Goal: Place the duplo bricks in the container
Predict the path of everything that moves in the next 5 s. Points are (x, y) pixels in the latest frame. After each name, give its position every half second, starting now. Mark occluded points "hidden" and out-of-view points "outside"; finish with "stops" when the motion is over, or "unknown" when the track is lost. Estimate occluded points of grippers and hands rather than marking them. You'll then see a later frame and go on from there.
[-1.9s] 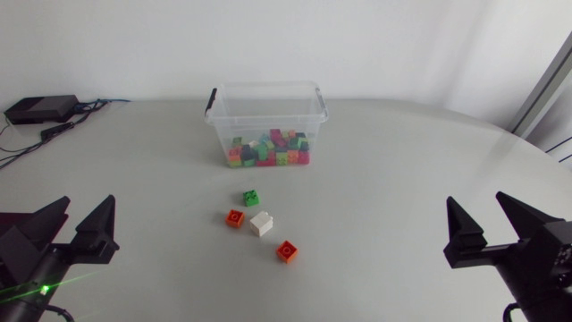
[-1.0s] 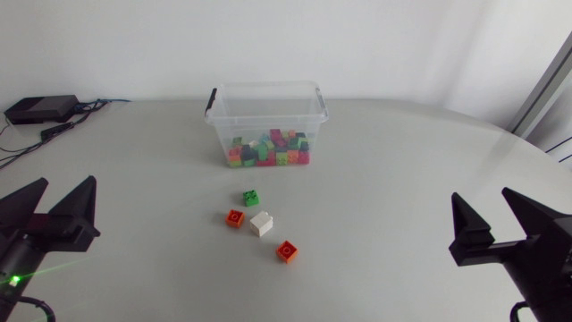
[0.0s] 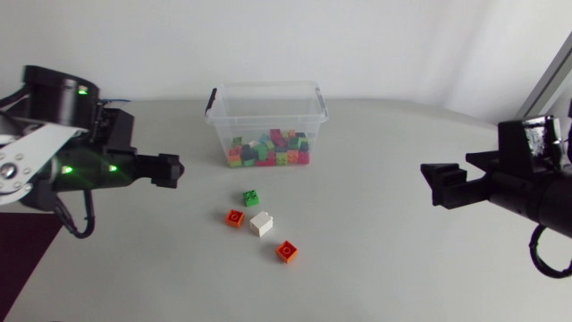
orange duplo brick: (234, 218) (234, 218) (234, 218) (234, 218) (228, 203) (219, 177) (214, 152) (218, 131) (222, 110) (240, 123) (252, 137)
orange duplo brick: (286, 251) (286, 251) (286, 251) (286, 251) (286, 251) (286, 251) (287, 252) (290, 252) (293, 253) (303, 212) (309, 164)
robot's left gripper: (161, 171) (207, 197) (225, 205) (231, 217) (239, 220) (221, 188) (208, 147) (209, 116) (219, 107) (229, 103) (224, 96)
robot's right gripper: (447, 169) (413, 186) (383, 201) (373, 202) (362, 210) (327, 246) (297, 252) (289, 249) (292, 251) (308, 215) (315, 168)

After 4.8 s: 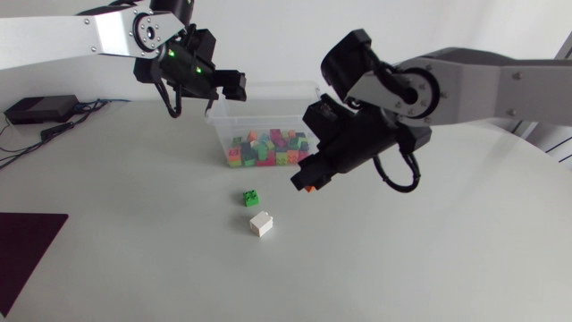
orange duplo brick: (311, 182) (307, 138) (302, 95) (295, 83) (288, 80) (284, 86) (275, 122) (270, 144) stops
robot's left gripper: (229, 99) (216, 126) (210, 149) (210, 153) (209, 158) (212, 178) (217, 195) (232, 210) (243, 200) (250, 197) (237, 177)
robot's right gripper: (312, 181) (314, 133) (302, 90) (294, 83) (288, 77) (285, 78) (290, 81) (313, 106) (321, 172) (318, 205) (297, 222)

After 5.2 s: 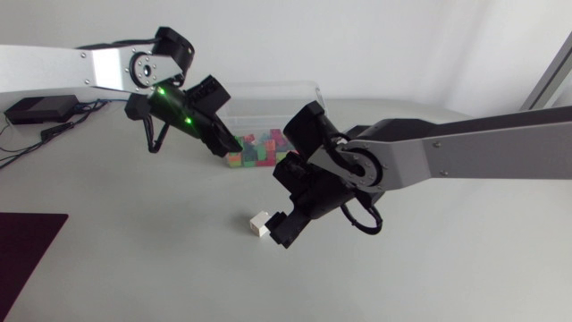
green duplo brick: hidden (233, 95) (240, 75) hidden hidden hidden hidden (258, 135) stops
white duplo brick: (261, 224) (261, 224) (261, 224) (261, 224) (261, 224) (261, 224) (261, 225) (269, 199) (275, 156) (278, 119) hidden
robot's left gripper: (234, 147) (233, 93) (239, 72) (246, 73) (242, 75) (205, 80) (186, 113) (160, 147) (133, 169) (121, 182) (110, 191)
robot's right gripper: (290, 222) (282, 222) (275, 224) (269, 223) (266, 222) (265, 224) (264, 224) (273, 206) (288, 156) (289, 115) (287, 103)

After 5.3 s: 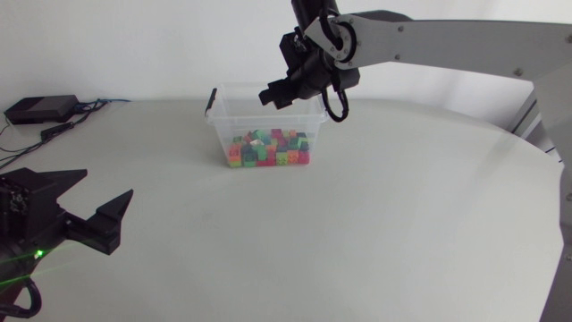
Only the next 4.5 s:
robot's left gripper: (107, 191) (105, 195) (103, 199) (93, 206) stops
robot's right gripper: (287, 100) (286, 95) (286, 93) (323, 59) (379, 74) (451, 95) (486, 142) (492, 170) (483, 197) unknown

